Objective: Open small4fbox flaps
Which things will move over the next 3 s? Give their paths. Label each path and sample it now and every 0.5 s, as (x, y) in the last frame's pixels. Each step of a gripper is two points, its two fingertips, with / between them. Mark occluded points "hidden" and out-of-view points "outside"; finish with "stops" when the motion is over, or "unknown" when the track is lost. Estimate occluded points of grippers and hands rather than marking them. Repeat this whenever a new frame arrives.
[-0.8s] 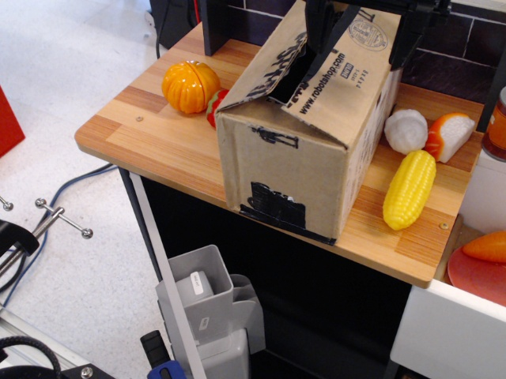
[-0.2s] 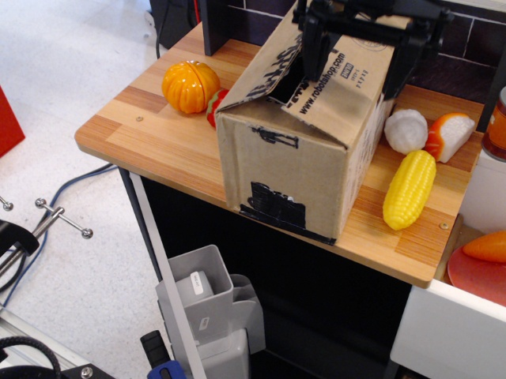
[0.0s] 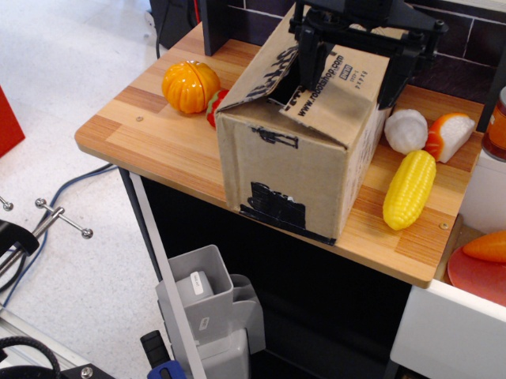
black robot gripper: (308, 90)/(384, 109) (284, 83)/(355, 100) (248, 69)/(315, 87) (210, 58)/(274, 79) (181, 65)/(242, 86) (177, 76)/(237, 91) (181, 85)/(241, 92)

